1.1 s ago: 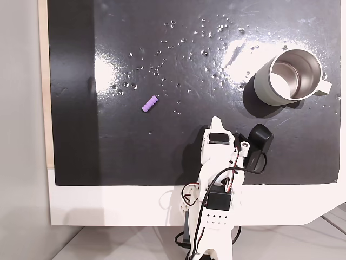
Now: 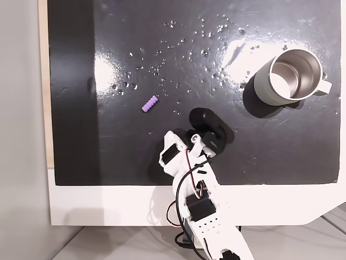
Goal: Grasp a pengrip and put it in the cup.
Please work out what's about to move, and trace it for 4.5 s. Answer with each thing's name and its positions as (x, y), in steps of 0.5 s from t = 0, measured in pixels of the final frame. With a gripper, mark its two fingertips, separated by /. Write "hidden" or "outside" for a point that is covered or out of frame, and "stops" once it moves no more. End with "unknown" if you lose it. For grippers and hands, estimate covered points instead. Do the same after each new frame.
gripper: (175, 135)/(175, 135) (155, 143)/(155, 143) (137, 131)/(133, 129) (145, 123)/(134, 113) (154, 113)/(143, 98) (160, 109)/(151, 97) (159, 101)/(159, 100) (180, 89)/(180, 89) (244, 90)/(243, 90) (300, 90)/(299, 89)

